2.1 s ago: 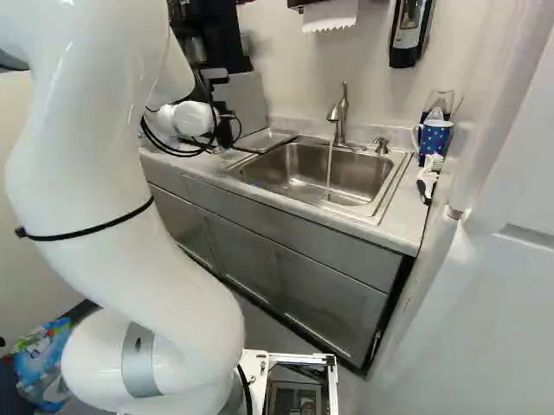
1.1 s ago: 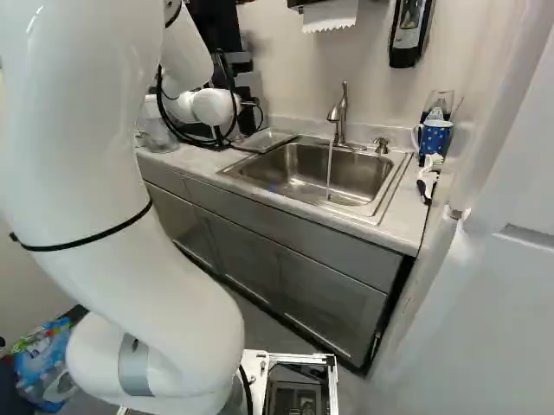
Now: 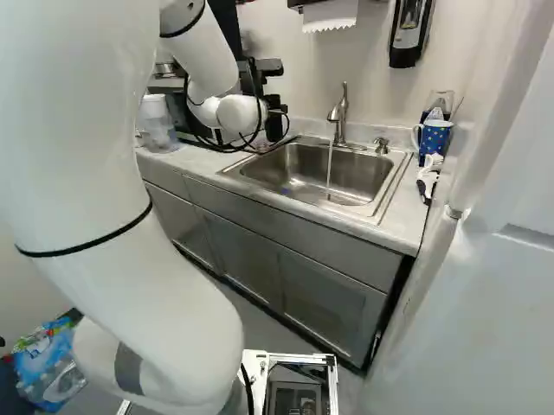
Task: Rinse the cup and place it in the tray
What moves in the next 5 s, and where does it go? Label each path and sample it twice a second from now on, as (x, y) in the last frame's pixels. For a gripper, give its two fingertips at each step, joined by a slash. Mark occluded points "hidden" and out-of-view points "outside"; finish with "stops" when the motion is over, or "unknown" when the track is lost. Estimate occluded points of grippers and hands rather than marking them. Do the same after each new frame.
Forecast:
black plastic cup: (273, 123) (283, 135) (294, 146) (306, 151) (318, 158) (325, 163) stops
black robot gripper: (263, 109)/(286, 111) (273, 121)/(297, 124) (285, 132)/(308, 136) (297, 137)/(321, 142) (308, 144)/(333, 148) (315, 148)/(340, 152) stops

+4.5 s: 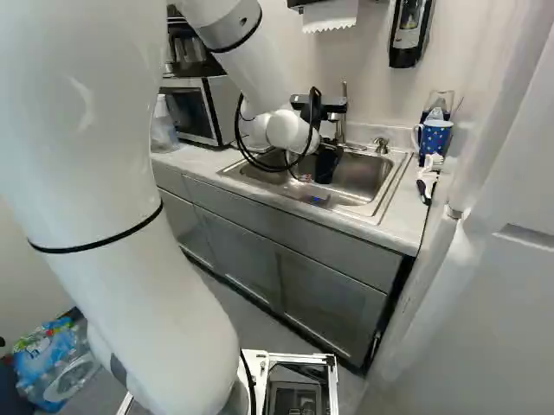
black plastic cup: (325, 163) (325, 163) (325, 163) (325, 163) (325, 163) (325, 163) (325, 163) (325, 163) (325, 163) (320, 162) (307, 159)
black robot gripper: (316, 148)/(341, 152) (316, 148)/(341, 152) (316, 148)/(341, 152) (316, 148)/(341, 152) (316, 148)/(341, 152) (316, 148)/(341, 152) (316, 148)/(341, 152) (316, 148)/(341, 152) (316, 148)/(341, 152) (309, 147)/(334, 151) (298, 144)/(323, 149)

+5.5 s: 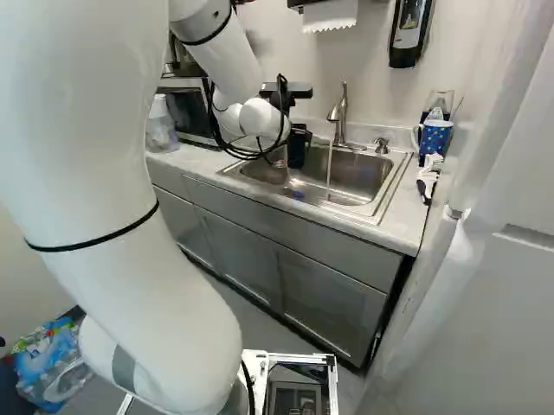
black plastic cup: (296, 147) (295, 137) (294, 127) (294, 121) (293, 115) (292, 112) (290, 110) (289, 108) (287, 107) (287, 104) (287, 101)
black robot gripper: (287, 132)/(311, 137) (285, 123)/(310, 126) (285, 113)/(310, 117) (284, 106)/(309, 109) (283, 99)/(309, 103) (284, 97)/(308, 105) (285, 95)/(307, 108) (288, 93)/(305, 111) (291, 91)/(302, 114) (294, 90)/(300, 115) (297, 89)/(298, 114)

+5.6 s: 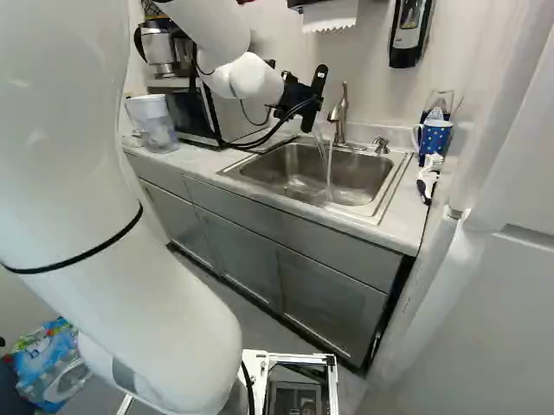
black plastic cup: (287, 97) (287, 95) (287, 95) (287, 99) (286, 104) (286, 106) (287, 107) (290, 109) (291, 110) (292, 111) (287, 111)
black robot gripper: (300, 88)/(295, 114) (301, 88)/(293, 113) (301, 88)/(293, 113) (298, 89)/(295, 114) (295, 89)/(297, 115) (292, 90)/(300, 114) (289, 92)/(304, 113) (286, 93)/(306, 109) (284, 95)/(308, 105) (283, 97)/(309, 101) (277, 97)/(302, 100)

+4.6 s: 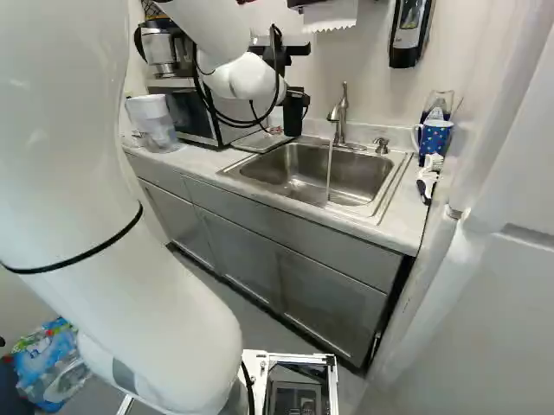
black plastic cup: (293, 112) (285, 111) (277, 112) (269, 115) (264, 117) (262, 121) (261, 127) stops
black robot gripper: (283, 98)/(309, 100) (275, 97)/(300, 100) (267, 99)/(291, 101) (260, 102)/(283, 105) (254, 105)/(277, 108) (253, 109)/(277, 112) (253, 113)/(279, 117) (252, 110)/(280, 115) (251, 104)/(282, 109) (254, 96)/(286, 101) (259, 88)/(291, 92)

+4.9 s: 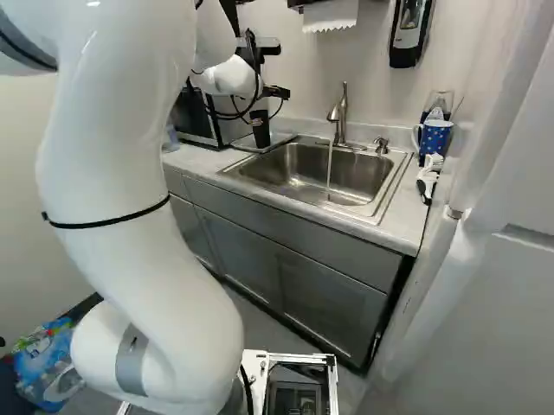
black robot gripper: (257, 90)/(289, 94) (267, 80)/(300, 84) (281, 67)/(314, 72) (294, 58)/(327, 62) (306, 56)/(338, 61) (313, 57)/(344, 61) (318, 61)/(348, 66) (320, 66)/(349, 71) (321, 69)/(348, 75) stops

